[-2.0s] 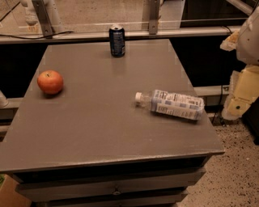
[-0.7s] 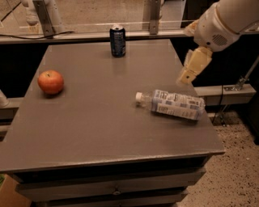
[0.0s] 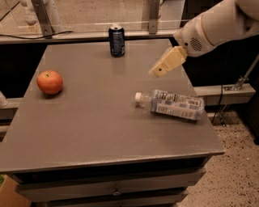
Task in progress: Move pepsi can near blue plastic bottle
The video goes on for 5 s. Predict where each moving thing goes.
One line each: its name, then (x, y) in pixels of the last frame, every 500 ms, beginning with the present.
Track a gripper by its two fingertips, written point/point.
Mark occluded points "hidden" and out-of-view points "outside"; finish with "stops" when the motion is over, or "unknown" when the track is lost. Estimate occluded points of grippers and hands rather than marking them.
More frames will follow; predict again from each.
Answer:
robot gripper: (151, 74)/(172, 35) (143, 72)/(166, 38) (135, 71)/(159, 41) (129, 66)/(151, 37) (121, 65)/(141, 35) (111, 62)/(134, 33) (100, 61)/(127, 34) (97, 51)/(127, 27) (100, 44)/(126, 25) (106, 39)/(124, 26) (108, 36)/(124, 24)

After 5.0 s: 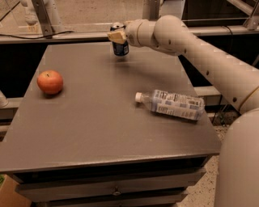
blue pepsi can: (119, 39) (124, 40) (131, 48) (151, 49) (165, 53) (173, 60) (176, 70) (179, 75) (180, 76) stops
robot gripper: (108, 36)/(124, 24) (112, 36)/(127, 24) (119, 43)/(133, 30) (140, 43)/(154, 30) (155, 47)/(168, 34) (164, 54)/(175, 41) (167, 66)/(175, 52) (170, 72)/(180, 57) (172, 74)/(182, 59) (172, 74)/(182, 59) (176, 78)/(183, 57)

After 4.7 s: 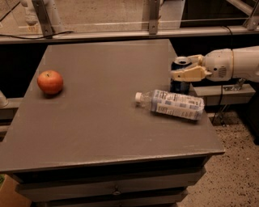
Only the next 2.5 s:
robot gripper: (172, 74)/(182, 59) (179, 80)/(184, 57) (186, 86)/(185, 54) (192, 88)/(186, 51) (202, 82)/(195, 45) (217, 82)/(219, 42)

